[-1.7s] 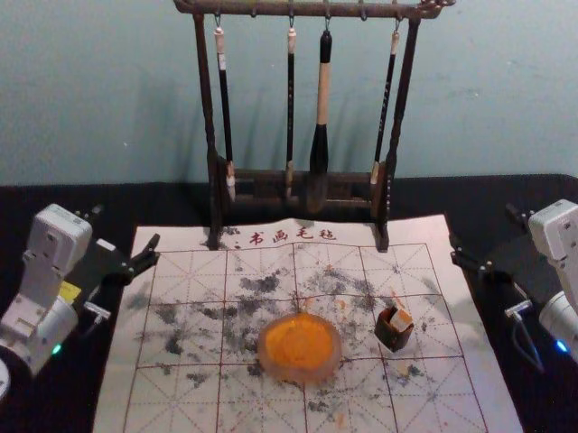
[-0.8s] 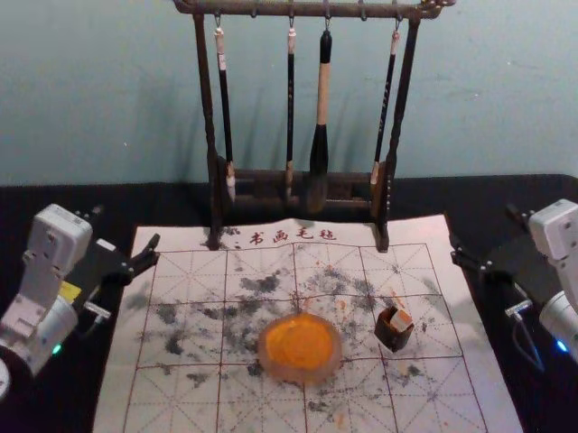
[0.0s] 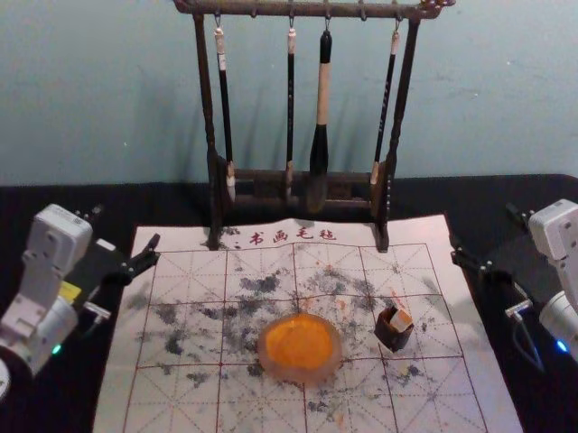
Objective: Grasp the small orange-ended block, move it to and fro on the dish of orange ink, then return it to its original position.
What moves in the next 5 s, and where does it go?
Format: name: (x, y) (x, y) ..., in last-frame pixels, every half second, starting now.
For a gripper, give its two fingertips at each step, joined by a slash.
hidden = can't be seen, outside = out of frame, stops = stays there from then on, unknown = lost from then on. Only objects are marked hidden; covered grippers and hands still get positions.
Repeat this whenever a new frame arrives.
robot's right gripper: (455, 235)/(507, 207) (459, 228)/(511, 199) (442, 257)/(491, 218) (396, 318)/(435, 272) (381, 334)/(418, 290) (382, 329)/(419, 289) (382, 331)/(419, 291) (382, 331)/(419, 291) (386, 324)/(412, 296) (397, 315)/(405, 306) (400, 313)/(404, 308)

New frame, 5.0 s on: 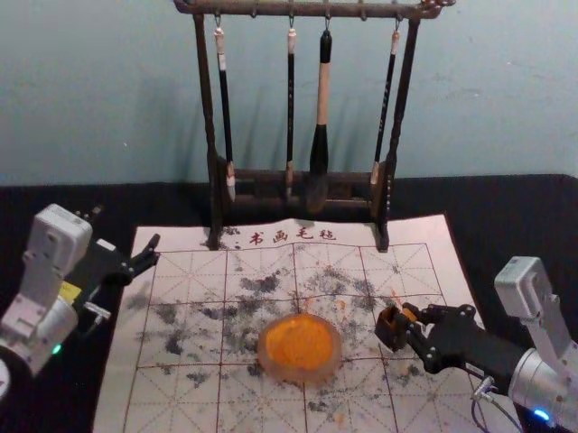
small orange ink block: (399, 324) (401, 321) (398, 314) (388, 302) (378, 289) (360, 294) (331, 324) (318, 333) (309, 337) (301, 340) (298, 330)
robot's right gripper: (400, 313)/(404, 308) (401, 311)/(406, 306) (404, 305)/(408, 301) (413, 288)/(418, 283) (400, 260)/(405, 255) (358, 281)/(362, 275) (328, 316)/(331, 310) (316, 322)/(319, 315) (307, 329)/(309, 322) (299, 335)/(301, 328) (293, 325)/(296, 318)

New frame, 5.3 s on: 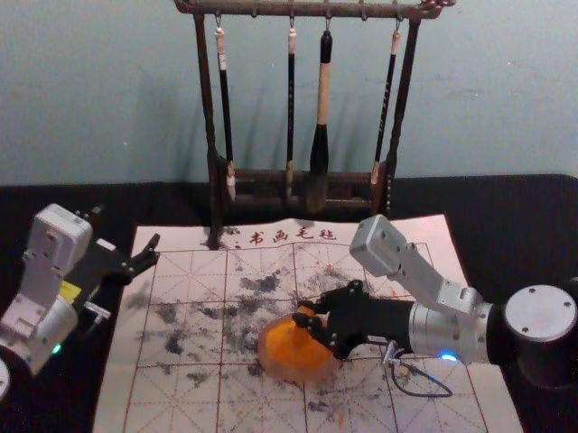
small orange ink block: (299, 322) (318, 318) (321, 333) (309, 343) (299, 334) (311, 318) (306, 327) (301, 336) (298, 340) (304, 328) (312, 323)
robot's right gripper: (297, 314)/(300, 307) (318, 310)/(321, 303) (321, 327)/(323, 321) (307, 336)/(309, 329) (297, 327)/(300, 321) (307, 307)/(310, 300) (319, 317)/(321, 310) (307, 335)/(309, 329) (290, 335)/(292, 328) (293, 315)/(296, 309) (313, 313)/(315, 307)

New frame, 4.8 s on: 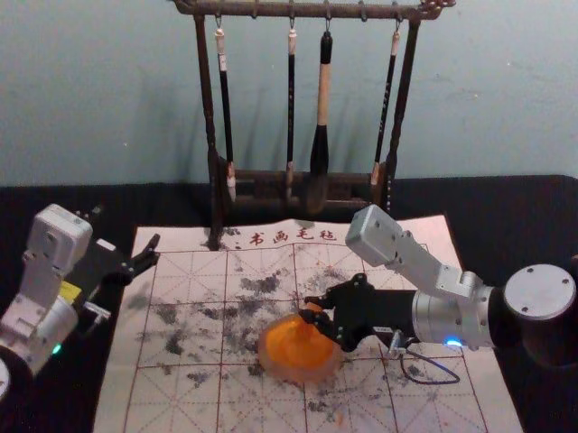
small orange ink block: (307, 320) (321, 327) (324, 332) (314, 345) (315, 333) (322, 321) (340, 309) (358, 296) (398, 300) (408, 311) (408, 319)
robot's right gripper: (305, 311)/(308, 305) (321, 318)/(323, 312) (324, 324)/(326, 317) (314, 338)/(316, 331) (308, 327)/(310, 320) (320, 317)/(322, 311) (325, 311)/(328, 304) (359, 288)/(362, 281) (406, 287)/(409, 281) (410, 301)/(413, 295) (408, 309)/(411, 303)

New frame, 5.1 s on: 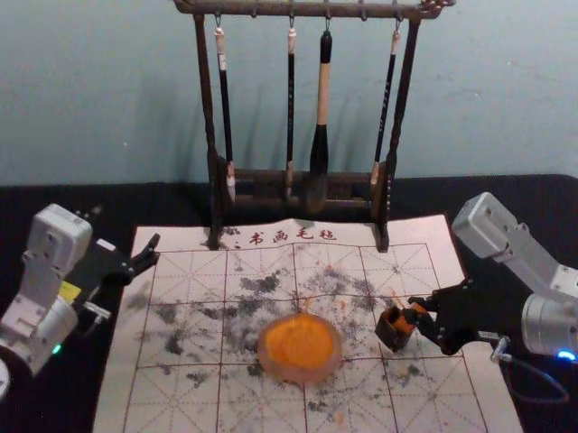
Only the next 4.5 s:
robot's right gripper: (407, 310)/(411, 304) (403, 312)/(406, 307) (399, 313)/(402, 308) (399, 313)/(402, 308) (395, 318)/(404, 303) (388, 329)/(409, 292) (384, 295)/(419, 250) (432, 242)/(484, 210) (459, 265)/(513, 241) (458, 264)/(512, 240)

